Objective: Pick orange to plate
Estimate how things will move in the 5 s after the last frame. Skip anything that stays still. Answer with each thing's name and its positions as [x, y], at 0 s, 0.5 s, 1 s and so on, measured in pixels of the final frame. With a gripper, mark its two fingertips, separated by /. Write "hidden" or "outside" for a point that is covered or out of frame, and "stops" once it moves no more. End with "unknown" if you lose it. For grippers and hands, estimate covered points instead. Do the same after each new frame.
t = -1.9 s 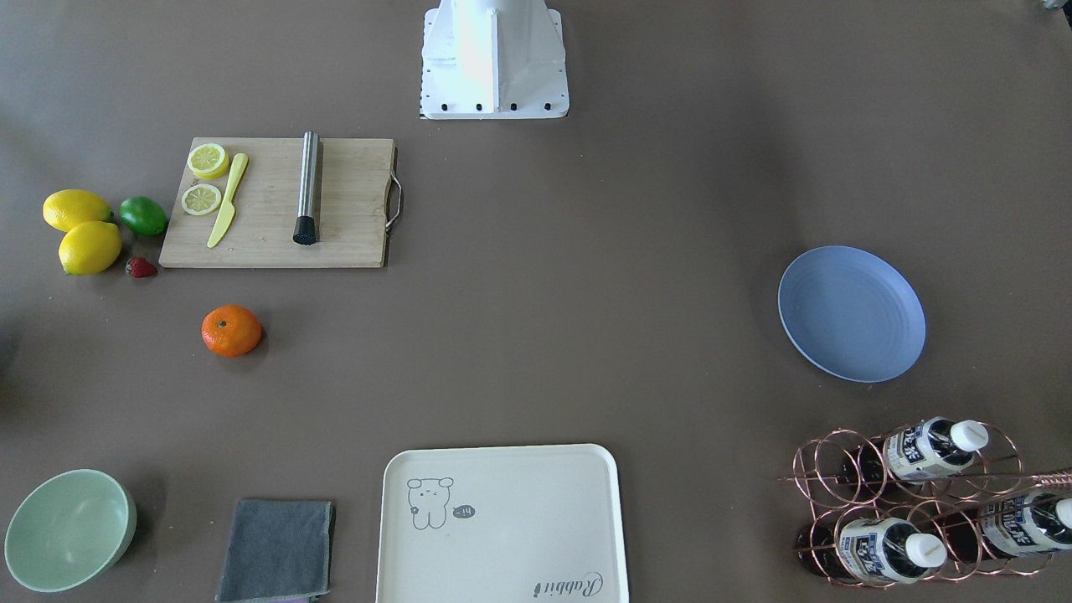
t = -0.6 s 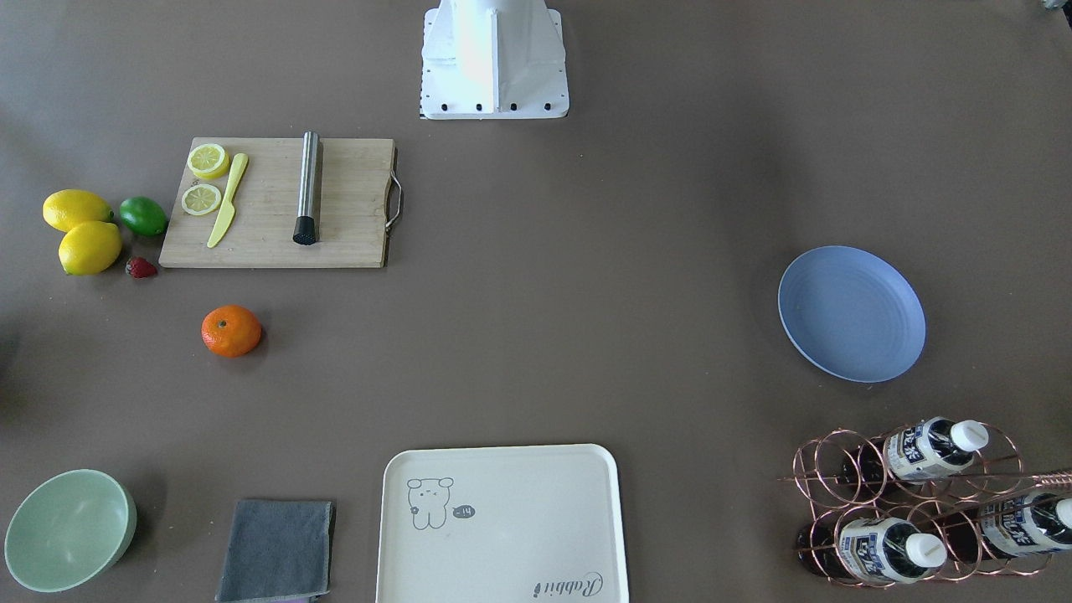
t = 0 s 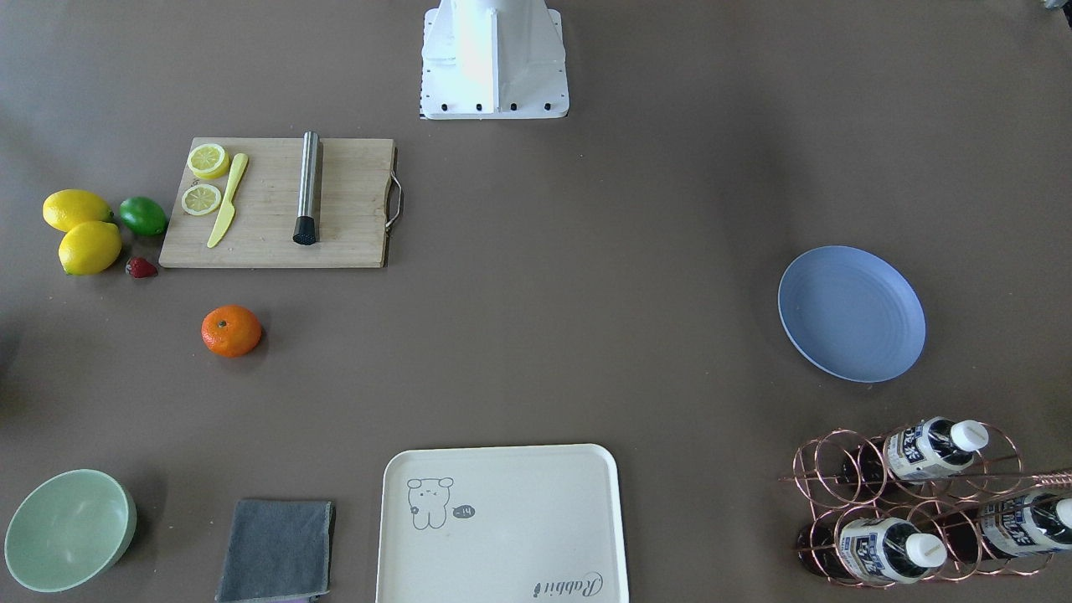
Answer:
robot's left gripper: outside outside outside outside outside outside outside outside outside outside [1016, 292]/[962, 275]

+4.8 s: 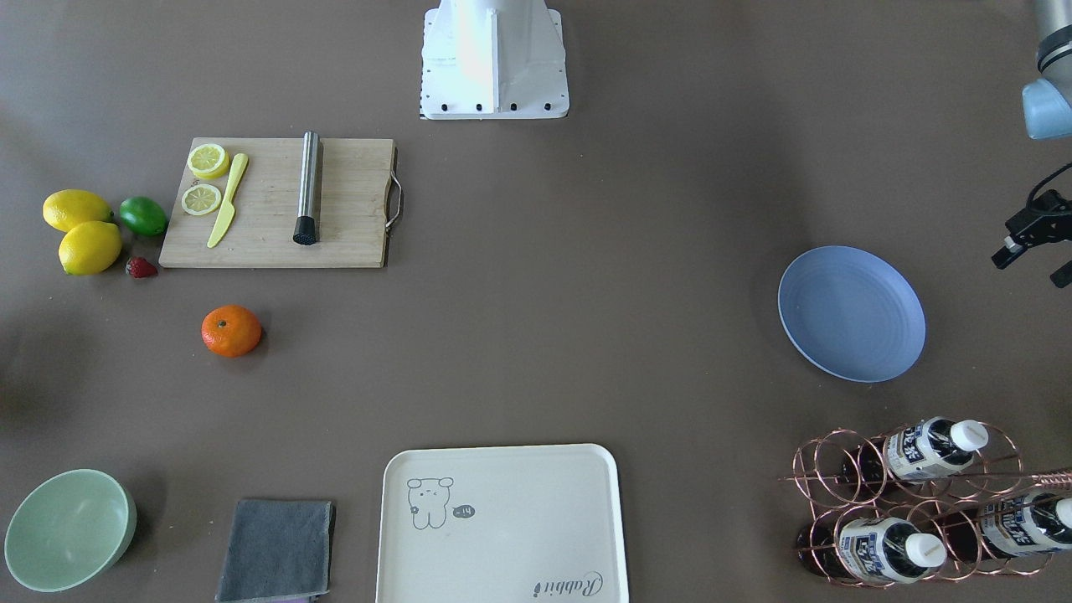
blue plate: [851, 313] [851, 313] [851, 313] [851, 313] [849, 312] [846, 310] [821, 302] [770, 296] [662, 290] [586, 282] [534, 273]
robot's left gripper: [1056, 282]/[1000, 265] [967, 314]/[913, 298] [954, 333]/[902, 317] [947, 331]/[896, 316] [935, 329]/[895, 316] [913, 325]/[909, 324] [893, 316]/[891, 316] [857, 312]/[855, 311] [747, 300]/[745, 300] [608, 283]/[606, 282] [564, 264]/[561, 264]
robot's right gripper: outside outside outside outside outside outside outside outside [42, 327]/outside [107, 329]/[37, 322] [148, 330]/[80, 322]

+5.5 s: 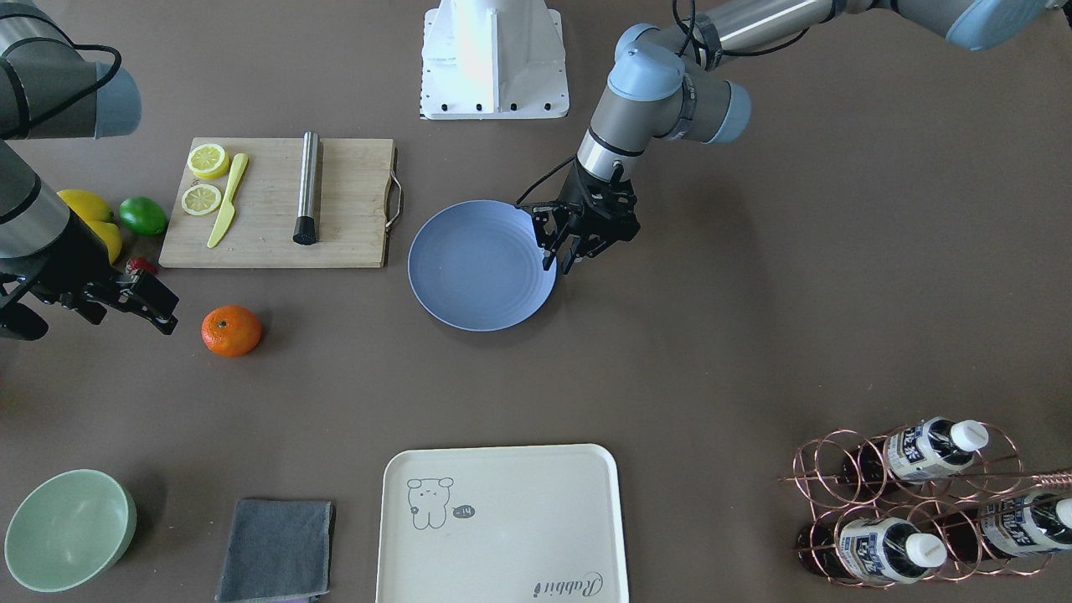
orange: [231, 330] [231, 330] [231, 330] [233, 330] [235, 331] [242, 337] [290, 329] [378, 305] [453, 269] [478, 256] [481, 254]
robot's left gripper: [558, 270]/[550, 268] [592, 284]/[538, 272] [601, 294]/[545, 279] [602, 295]/[545, 281] [601, 295]/[544, 280] [601, 295]/[543, 280] [632, 314]/[572, 298] [768, 356]/[698, 334] [913, 375]/[831, 351] [952, 360]/[873, 342] [970, 350]/[893, 331]
robot's right gripper: [170, 328]/[104, 319] [216, 328]/[151, 323] [260, 335]/[197, 336] [265, 336]/[203, 336] [263, 341]/[202, 340] [261, 347]/[213, 346] [306, 350]/[257, 349] [406, 318]/[359, 316] [488, 278]/[442, 276] [500, 269]/[455, 267] [504, 264]/[460, 263]

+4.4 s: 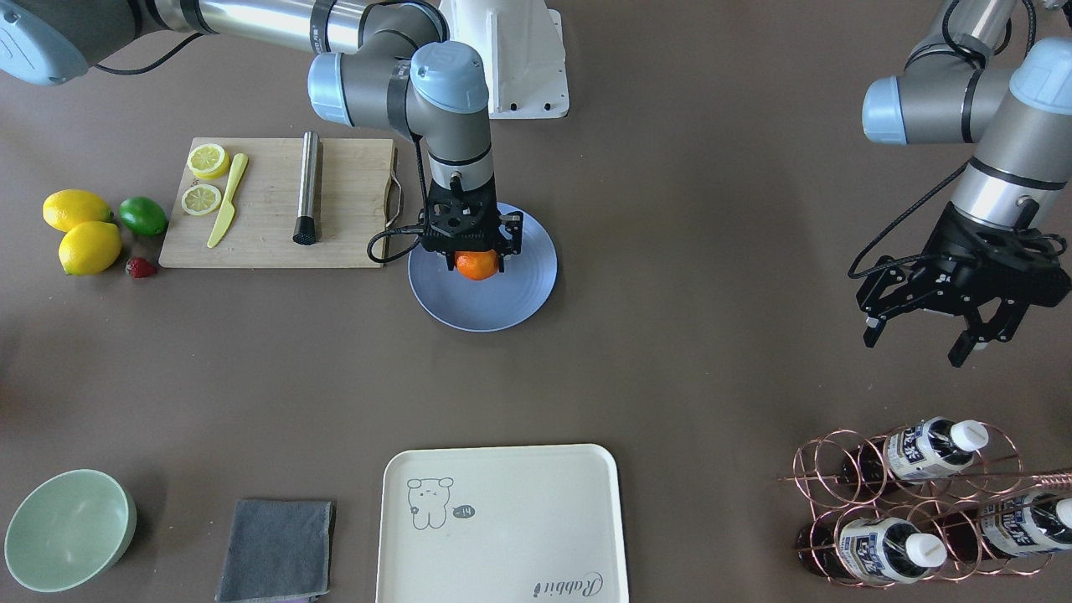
robot's left gripper: [947, 363]/[868, 344] [967, 350]/[890, 332] [978, 342]/[903, 324] [1005, 314]/[933, 296] outside/[1064, 253] outside outside outside stops
robot's right gripper: [499, 270]/[454, 269] [502, 265]/[459, 264] [515, 262]/[458, 259] [456, 270]/[394, 262] [277, 277]/[205, 271] [17, 255]/outside outside outside stops

